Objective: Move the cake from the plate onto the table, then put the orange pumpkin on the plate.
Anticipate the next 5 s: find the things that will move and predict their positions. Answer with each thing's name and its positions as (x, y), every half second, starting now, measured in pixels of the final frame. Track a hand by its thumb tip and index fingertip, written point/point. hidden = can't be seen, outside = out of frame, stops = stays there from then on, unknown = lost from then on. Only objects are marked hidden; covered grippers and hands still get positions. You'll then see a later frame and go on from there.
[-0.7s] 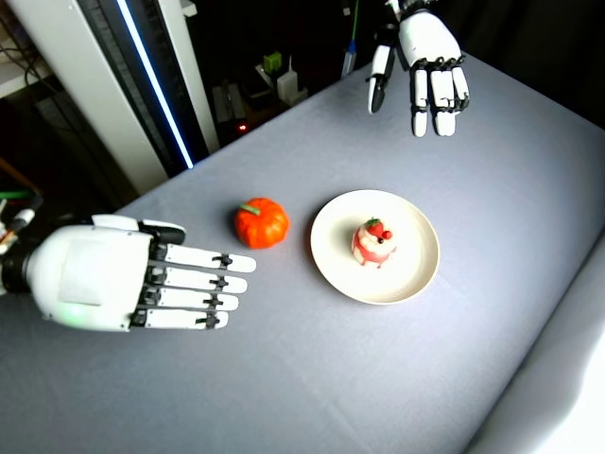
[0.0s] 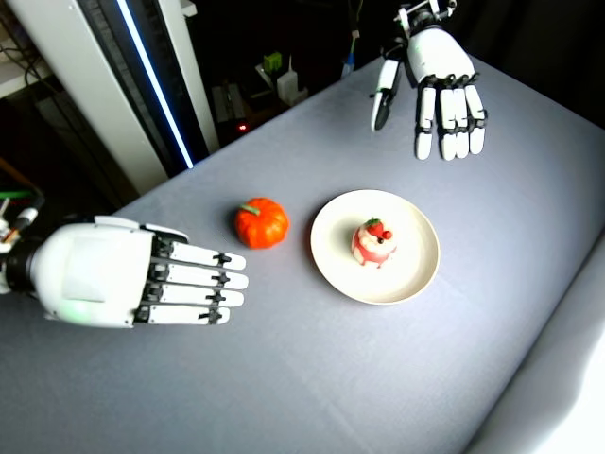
small strawberry cake: (373, 243) (373, 243) (373, 243) (375, 228) (379, 192) (382, 156) (380, 149) (372, 160) (369, 165) stops
left robot hand: (186, 240)/(244, 264) (185, 239)/(246, 252) (184, 237)/(249, 240) (183, 236)/(250, 233) (183, 236)/(249, 233) (183, 236)/(247, 233) (184, 238)/(247, 235) (192, 234)/(251, 234) (223, 219)/(278, 210) (247, 213)/(289, 201) (262, 217)/(291, 208)
right robot hand: (375, 129)/(422, 157) (367, 162)/(404, 200) (358, 195)/(386, 244) (355, 203)/(377, 254) (363, 174)/(383, 214) (370, 145)/(388, 174) (364, 131)/(395, 161) (354, 123)/(396, 158) (356, 104)/(408, 123) (360, 95)/(418, 104) (362, 96)/(420, 108)

